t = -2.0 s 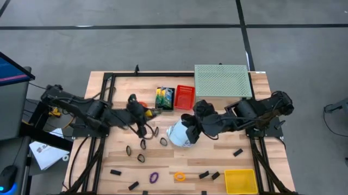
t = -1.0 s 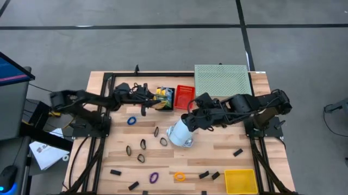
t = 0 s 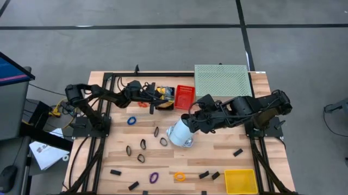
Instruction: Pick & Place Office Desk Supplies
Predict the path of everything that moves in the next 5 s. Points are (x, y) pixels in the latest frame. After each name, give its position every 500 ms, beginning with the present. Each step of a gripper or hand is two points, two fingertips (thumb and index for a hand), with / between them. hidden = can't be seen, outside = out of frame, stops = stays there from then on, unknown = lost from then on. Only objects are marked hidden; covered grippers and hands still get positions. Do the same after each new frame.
robot's left gripper: (168, 97)/(168, 100) (169, 99)/(169, 102) (169, 97)/(170, 101) (168, 93)/(168, 98) (153, 99)/(153, 104) (143, 112)/(141, 116) (141, 95)/(138, 100) (136, 87)/(135, 93) (130, 75)/(129, 81) (139, 77)/(138, 82) (141, 76)/(141, 81)
robot's right gripper: (191, 114)/(194, 112) (190, 114)/(194, 112) (189, 114)/(193, 112) (189, 116)/(193, 113) (200, 119)/(204, 116) (204, 129)/(207, 125) (215, 115)/(218, 112) (212, 105)/(213, 101) (213, 122)/(215, 118) (229, 126)/(233, 124) (232, 118)/(236, 118)

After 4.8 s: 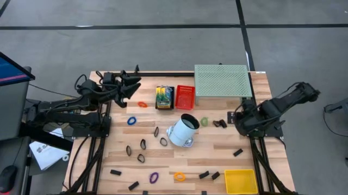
black elastic band: (216, 123) (216, 123) (216, 123) hidden hidden (219, 131) stops
robot's right gripper: (234, 118)/(238, 118) (226, 119)/(232, 119) (223, 121)/(230, 122) (222, 125)/(228, 125) (220, 127)/(224, 127) (222, 129)/(222, 129) (229, 151)/(229, 151) (247, 184)/(247, 184) (245, 184)/(247, 183) (247, 179)/(253, 176) (246, 182)/(253, 178)

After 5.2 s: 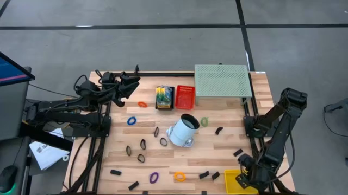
robot's right gripper: (245, 183)/(252, 179) (246, 184)/(248, 183) (240, 183)/(244, 180) (232, 176)/(240, 173) (217, 149)/(225, 147) (216, 127)/(225, 126) (217, 129)/(225, 129) (216, 132)/(217, 132) (232, 154)/(232, 154) (249, 176)/(249, 176) (246, 182)/(251, 178)

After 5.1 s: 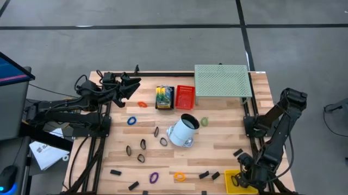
human hand: outside outside (332, 115)/(333, 120) (315, 27)/(315, 32) outside outside outside outside outside outside outside
robot's right gripper: (245, 182)/(251, 178) (226, 164)/(233, 160) (230, 157)/(236, 151) (237, 154)/(243, 148) (237, 154)/(242, 149) (236, 155)/(236, 154) (223, 157)/(223, 157) (249, 182)/(249, 182) (247, 181)/(248, 181) (244, 183)/(250, 179) (229, 182)/(235, 180)

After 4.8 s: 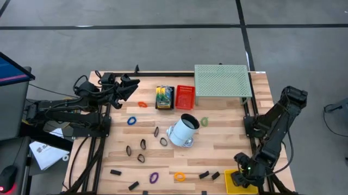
human hand: outside outside outside outside outside (338, 50)/(341, 54) outside (341, 97)/(344, 99) (336, 89)/(340, 92) outside outside
robot's left gripper: (140, 80)/(138, 85) (140, 81)/(138, 85) (141, 85)/(139, 90) (141, 89)/(138, 93) (141, 89)/(138, 93) (141, 89)/(138, 93) (141, 89)/(138, 93) (141, 87)/(138, 92) (143, 84)/(141, 88) (148, 84)/(146, 89) (148, 84)/(146, 89)
robot's right gripper: (238, 183)/(244, 179) (212, 178)/(218, 176) (199, 172)/(205, 169) (204, 177)/(209, 172) (203, 176)/(208, 172) (207, 173)/(208, 173) (211, 156)/(211, 156) (233, 154)/(233, 154) (249, 184)/(249, 184) (249, 185)/(249, 185) (246, 184)/(246, 184)

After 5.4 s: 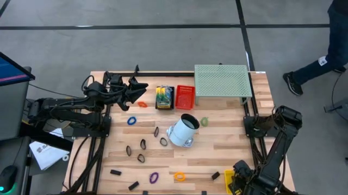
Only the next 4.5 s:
robot's right gripper: (242, 184)/(245, 182) (229, 180)/(234, 176) (208, 170)/(213, 166) (209, 178)/(213, 173) (214, 178)/(218, 172) (215, 176)/(216, 175) (211, 162)/(211, 162) (226, 167)/(226, 167) (238, 185)/(238, 185) (239, 188)/(244, 185)

